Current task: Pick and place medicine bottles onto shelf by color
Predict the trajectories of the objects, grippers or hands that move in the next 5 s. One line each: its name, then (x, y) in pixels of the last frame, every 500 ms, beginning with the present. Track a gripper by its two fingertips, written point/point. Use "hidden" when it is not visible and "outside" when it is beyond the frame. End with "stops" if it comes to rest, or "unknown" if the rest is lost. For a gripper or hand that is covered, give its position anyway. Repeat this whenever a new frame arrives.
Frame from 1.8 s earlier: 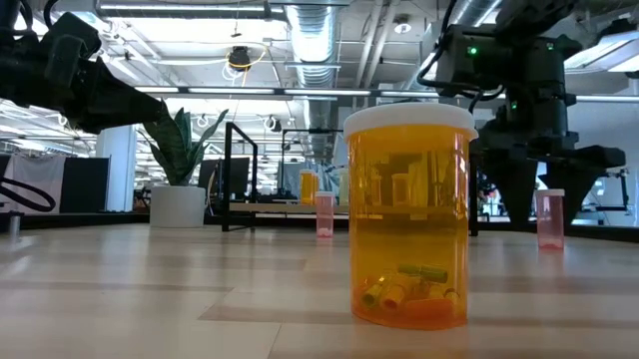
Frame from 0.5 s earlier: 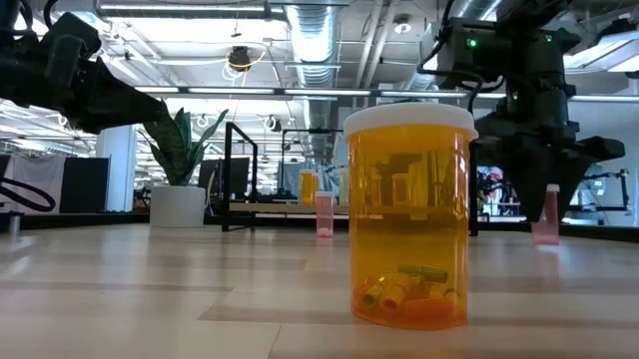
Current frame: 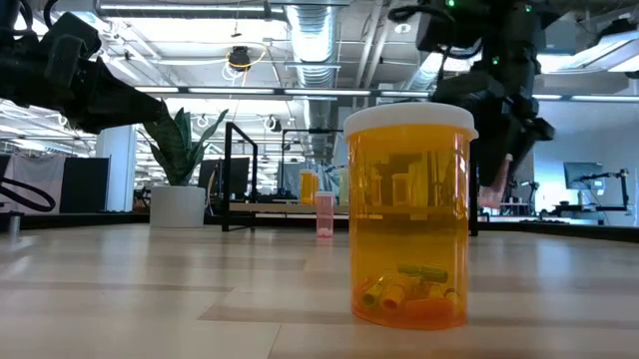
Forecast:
robot's right gripper: (487, 188)/(497, 192) (446, 163)/(449, 164) (429, 165)/(427, 164) (417, 185)/(412, 183) (392, 179)/(391, 178) (385, 182)/(391, 182) (380, 180)/(391, 182) (372, 178)/(384, 181) (371, 186)/(384, 189) (369, 192)/(382, 196) (366, 192)/(379, 194)

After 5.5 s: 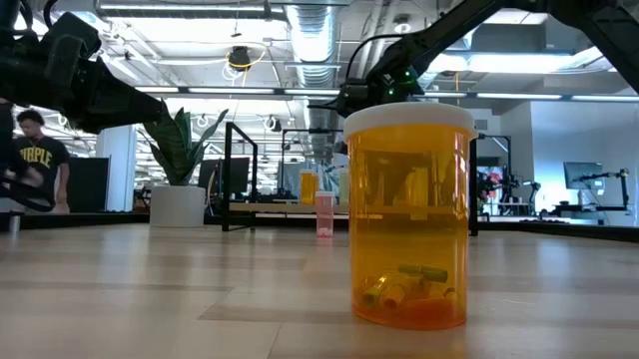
robot's right gripper: (363, 202)/(383, 206) (361, 200)/(384, 204) (360, 199)/(382, 203) (360, 198)/(377, 201) (359, 197)/(374, 200) (359, 197)/(376, 201) (358, 195)/(387, 200) (368, 167)/(403, 172) (320, 151)/(357, 165) (300, 183)/(341, 191) (301, 189)/(342, 196)

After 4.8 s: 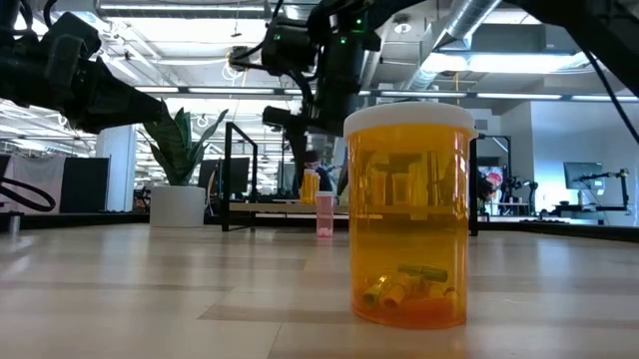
robot's right gripper: (298, 187)/(339, 194) (302, 194)/(342, 201) (301, 217)/(342, 222) (301, 218)/(341, 223) (309, 219)/(335, 222) (323, 214)/(342, 215) (351, 199)/(366, 199) (372, 187)/(387, 186) (380, 184)/(394, 183) (390, 177)/(403, 178) (373, 184)/(386, 186)

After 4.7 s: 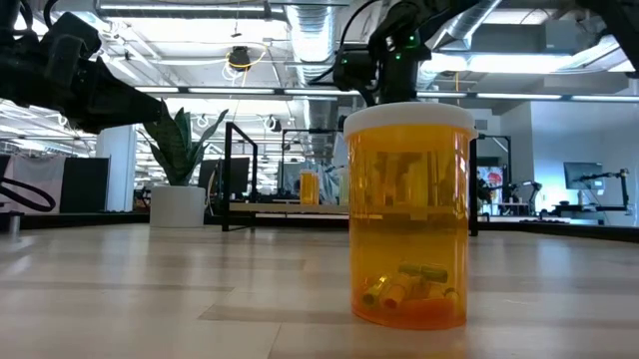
robot's right gripper: (379, 183)/(393, 185) (372, 189)/(385, 191) (370, 191)/(383, 193) (370, 191)/(382, 193) (369, 193)/(382, 195) (366, 193)/(385, 195) (362, 192)/(391, 196) (371, 172)/(406, 175) (442, 149)/(486, 151) (559, 153)/outside outside

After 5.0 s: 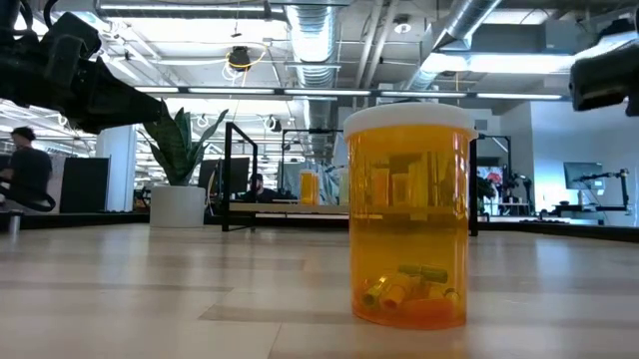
large orange pill bottle: hidden hidden hidden hidden hidden (637, 189) (617, 191) (547, 178) (466, 161) hidden hidden
robot's right gripper: outside outside outside outside outside outside (585, 213)/outside (507, 190)/(575, 192) (445, 167)/(489, 168) (421, 162)/(454, 164) (415, 169)/(442, 173)

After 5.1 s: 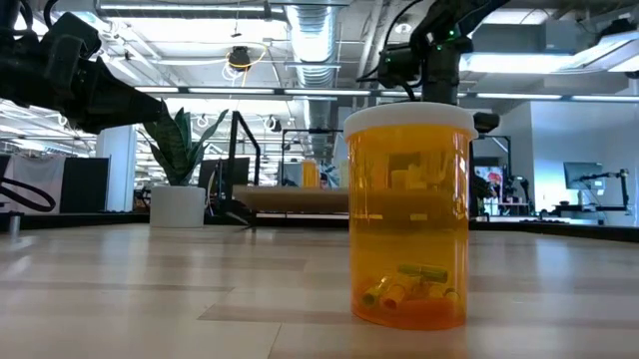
robot's right gripper: (415, 170)/(442, 174) (414, 169)/(442, 172) (418, 165)/(447, 168) (412, 145)/(437, 149) (409, 152)/(428, 154) (399, 175)/(414, 174) (401, 177)/(414, 177) (407, 184)/(419, 185) (401, 184)/(412, 186) (404, 194)/(416, 195) (401, 194)/(416, 196)

